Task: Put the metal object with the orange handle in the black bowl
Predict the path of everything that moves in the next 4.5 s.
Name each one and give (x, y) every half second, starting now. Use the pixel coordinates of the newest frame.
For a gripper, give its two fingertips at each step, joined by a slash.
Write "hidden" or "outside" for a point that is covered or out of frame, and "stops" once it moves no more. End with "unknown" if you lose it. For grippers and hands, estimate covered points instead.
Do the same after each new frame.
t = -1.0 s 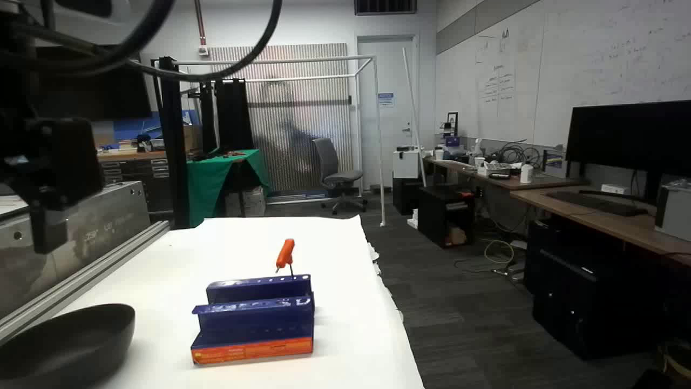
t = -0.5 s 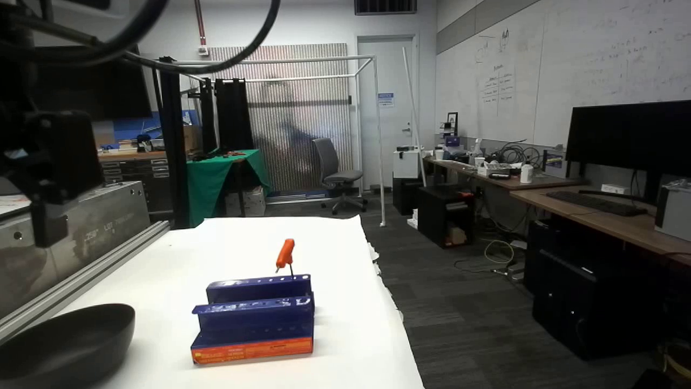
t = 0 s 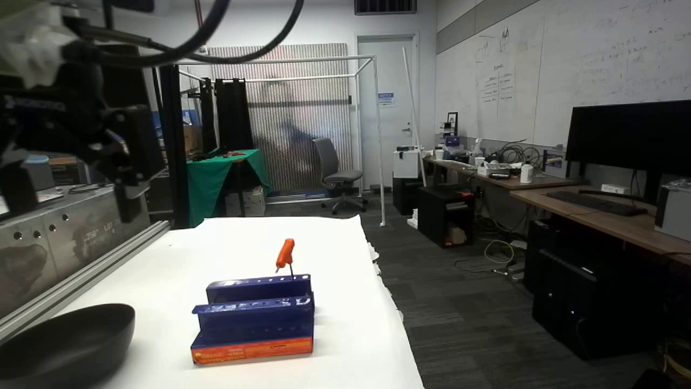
orange-handled hex key: (287, 266) (287, 266) (287, 266) (287, 266) (287, 266) (279, 251) (248, 203) (150, 212) (56, 284) (53, 336)
black bowl: (65, 348) (65, 348) (65, 348) (65, 348) (65, 348) (65, 348) (65, 348) (65, 348) (65, 348) (52, 353)
gripper: (126, 220)/(26, 212) (247, 187)/(185, 184) (302, 221)/(254, 217) (312, 261)/(267, 254) (296, 276)/(270, 271) (286, 257)/(276, 255) (259, 196)/(249, 194) (158, 210)/(147, 204) (70, 284)/(60, 274) (64, 337)/(54, 329)

